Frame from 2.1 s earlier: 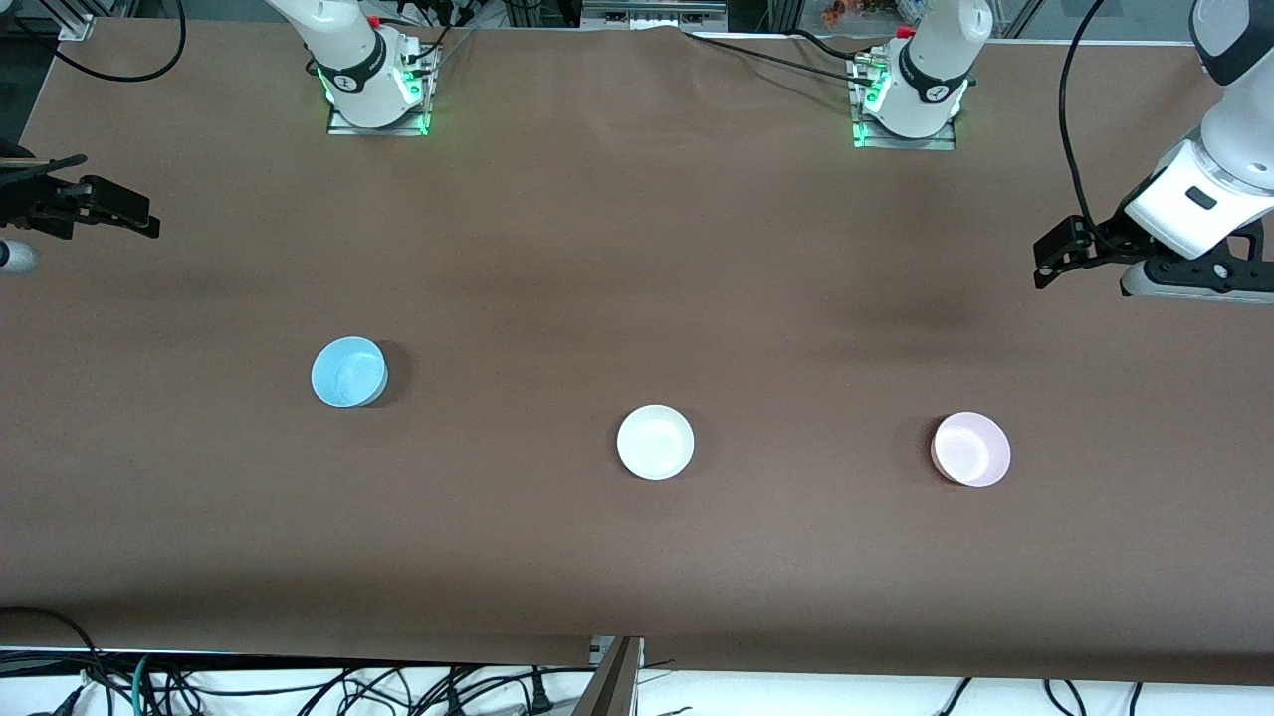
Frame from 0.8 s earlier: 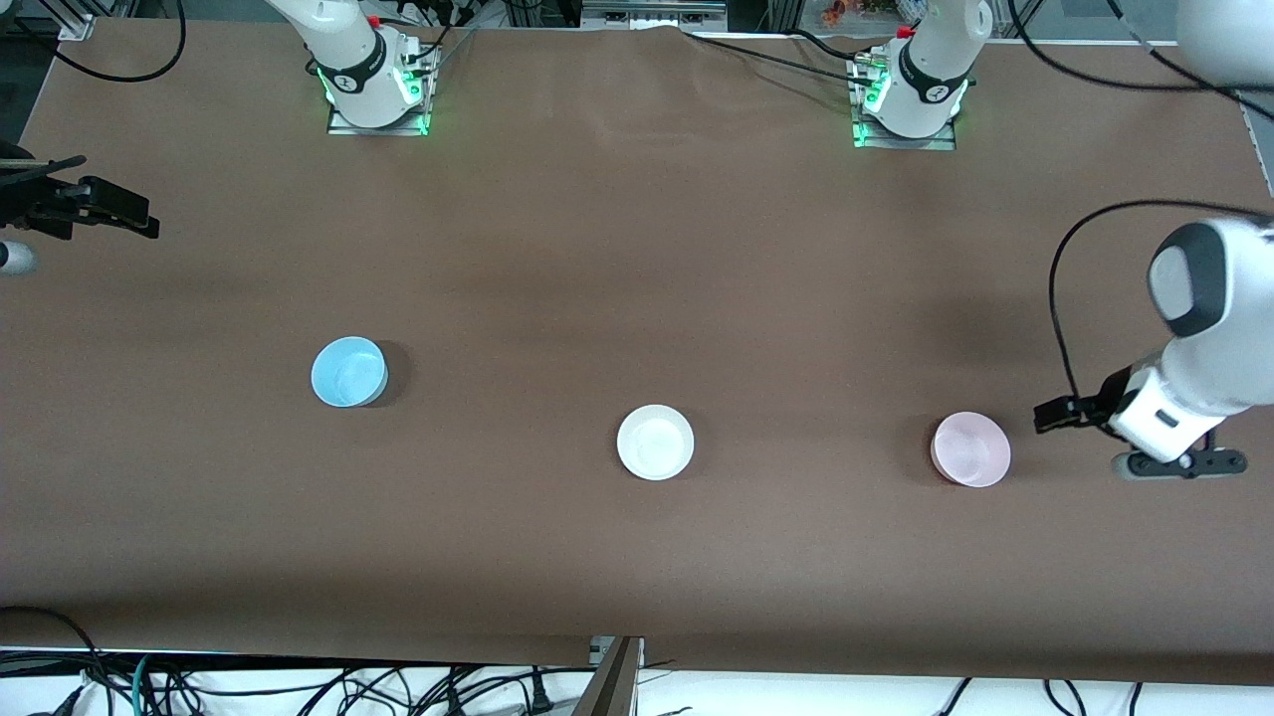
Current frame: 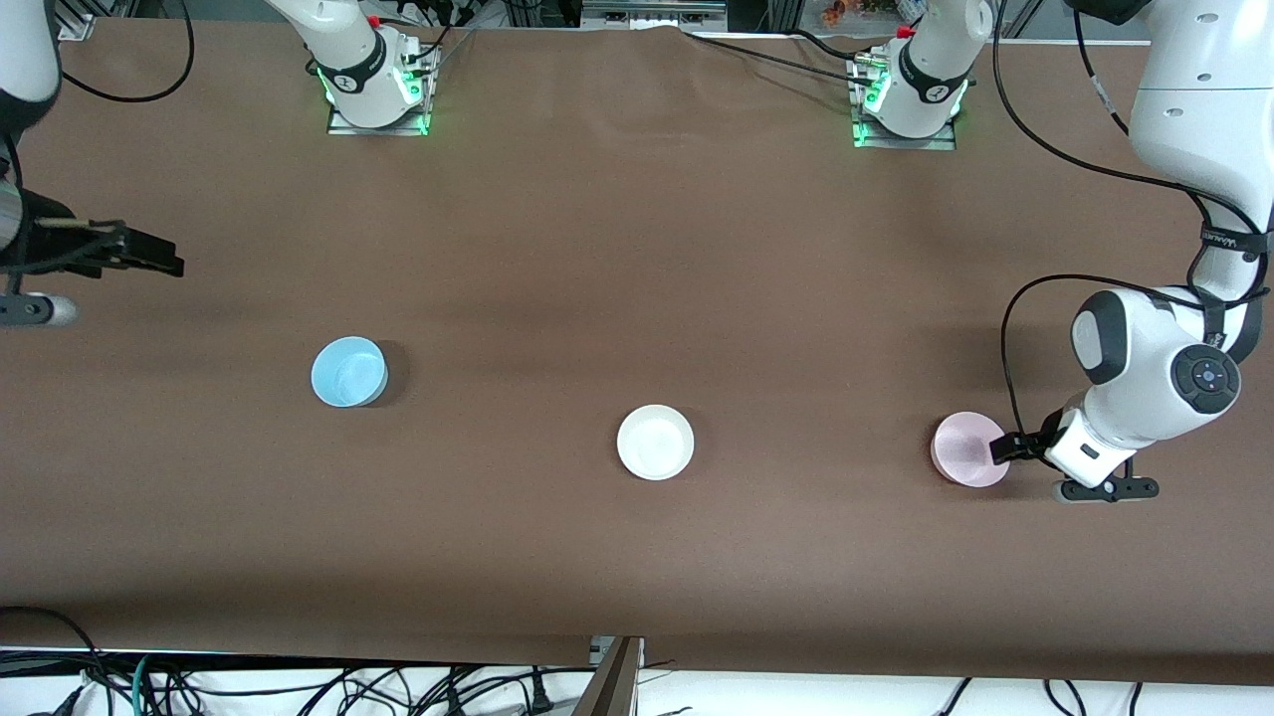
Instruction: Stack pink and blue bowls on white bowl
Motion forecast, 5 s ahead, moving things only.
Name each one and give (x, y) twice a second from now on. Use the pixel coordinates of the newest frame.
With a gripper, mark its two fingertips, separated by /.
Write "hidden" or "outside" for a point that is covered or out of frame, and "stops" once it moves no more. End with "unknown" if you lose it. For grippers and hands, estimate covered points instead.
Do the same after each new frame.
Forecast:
pink bowl: (969, 450) (969, 450) (969, 450) (969, 450) (969, 450) (968, 450) (950, 452) (890, 448) (829, 443) (768, 434) (709, 418)
robot's left gripper: (996, 460)/(1050, 458) (990, 457)/(1036, 454) (989, 454)/(1022, 452) (988, 453)/(1014, 452) (989, 453)/(1011, 452) (994, 453)/(1004, 453) (995, 454)/(997, 454) (974, 458)/(976, 457) (889, 443)/(890, 443) (789, 413)/(791, 412) (731, 391)/(732, 390)
robot's right gripper: (101, 270)/(176, 269) (140, 302)/(210, 300) (179, 346)/(244, 344) (220, 377)/(279, 375) (247, 383)/(302, 382) (266, 387)/(318, 388) (281, 383)/(329, 387) (289, 377)/(334, 381) (299, 375)/(333, 378) (316, 372)/(329, 374) (323, 371)/(324, 371)

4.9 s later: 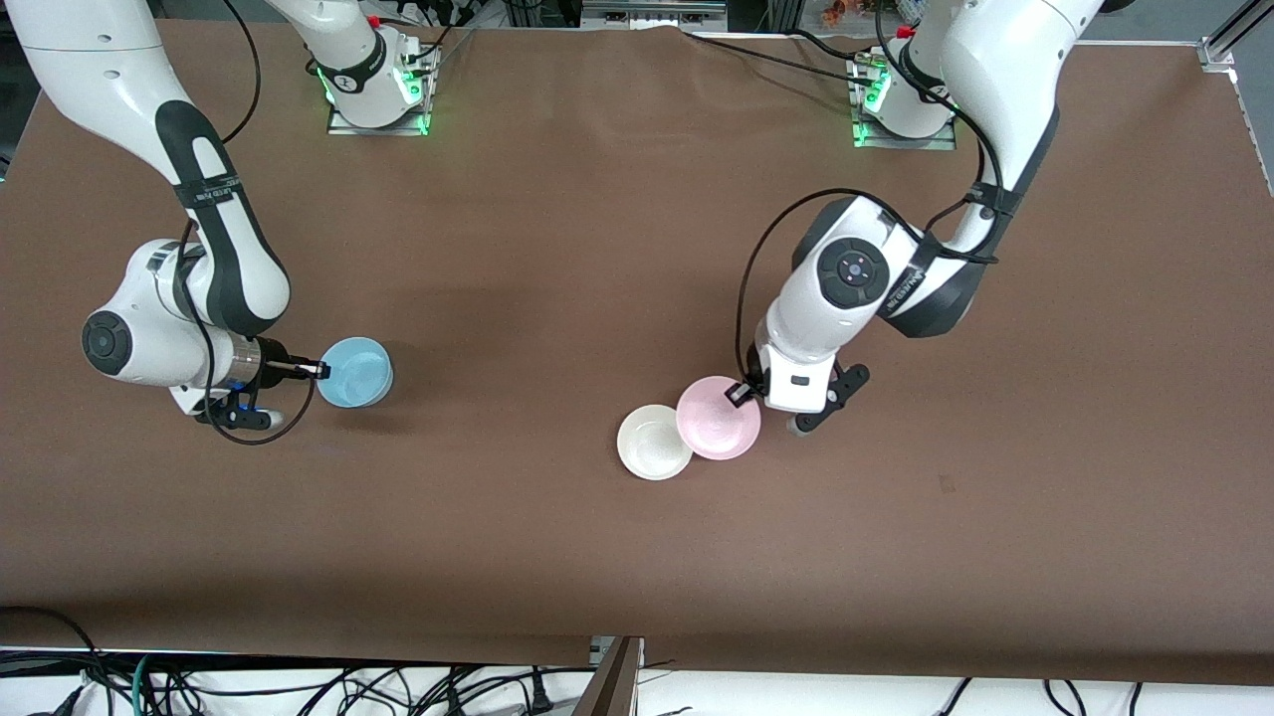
pink bowl: (719, 418) (683, 418) (667, 422) (659, 430) (661, 436) (657, 444) stops
blue bowl: (354, 372) (354, 374) (352, 378) (353, 382) (375, 384) (392, 382) (417, 380) (441, 378) (470, 377) (531, 388) (598, 409)
robot's left gripper: (744, 395)/(745, 394) (706, 391)/(707, 390) (688, 395)/(689, 393) (677, 402)/(678, 401) (680, 406)/(681, 405) (674, 414)/(675, 413) (673, 416)/(674, 415) (671, 418)/(671, 417) (661, 436)/(677, 412) (672, 424)/(694, 393) (726, 393)/(758, 360)
robot's right gripper: (320, 372)/(327, 372) (324, 370)/(325, 370) (321, 374)/(322, 374) (321, 381)/(322, 381) (341, 384)/(342, 384) (357, 385)/(358, 385) (377, 385)/(378, 385) (402, 381)/(404, 381) (434, 381)/(436, 380) (503, 385)/(504, 385) (575, 402)/(576, 402)

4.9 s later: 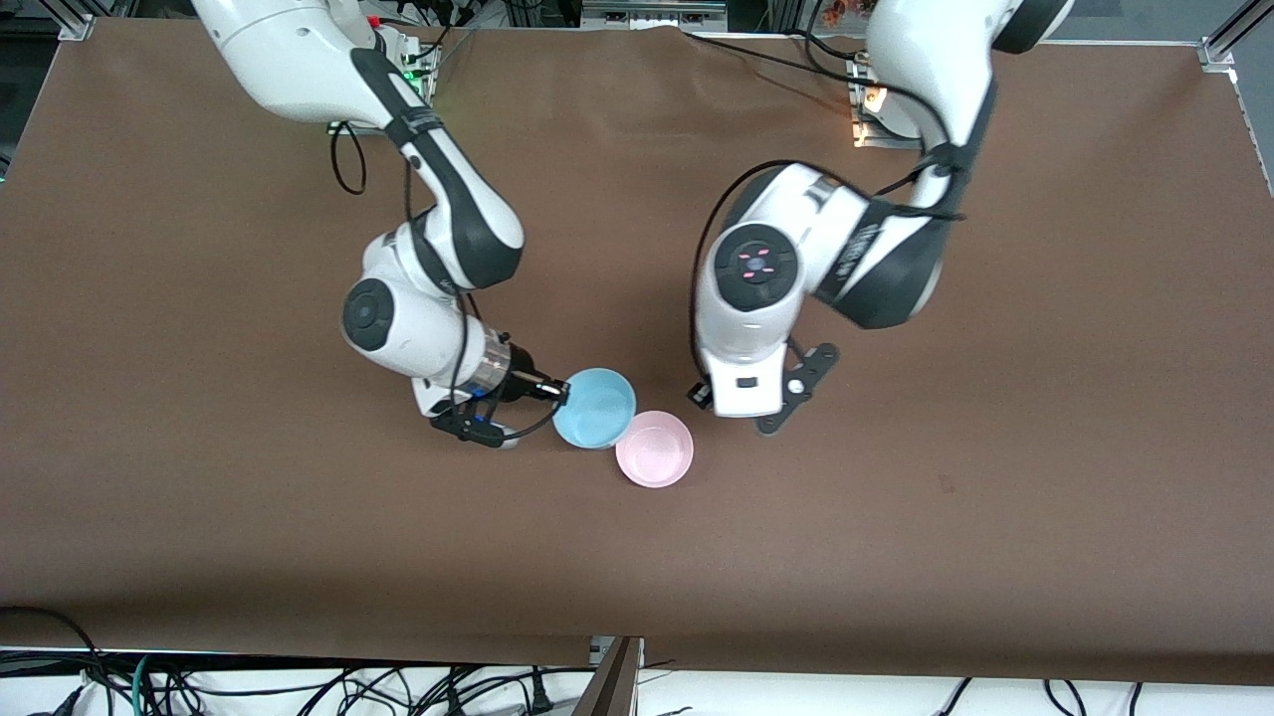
blue bowl: (593, 408) (633, 418) (654, 424) (654, 424) (654, 430) (652, 438) (651, 444) stops
robot's left gripper: (713, 397)/(743, 364) (849, 369)/(895, 344) (941, 349)/(996, 338) (975, 319)/(1028, 313) (978, 306)/(1032, 300) (979, 306)/(1033, 301) (987, 304)/(1042, 302) (990, 304)/(1047, 301) (986, 308)/(1052, 305) (981, 314)/(1056, 310) (976, 321)/(1051, 318)
robot's right gripper: (565, 400)/(566, 400) (620, 408)/(621, 409) (623, 414)/(624, 414) (625, 412)/(626, 412) (622, 419)/(623, 420) (622, 426)/(623, 427) (620, 432)/(621, 433) (621, 432)/(624, 434) (587, 417)/(625, 432) (463, 397)/(523, 398) (294, 343)/(365, 341)

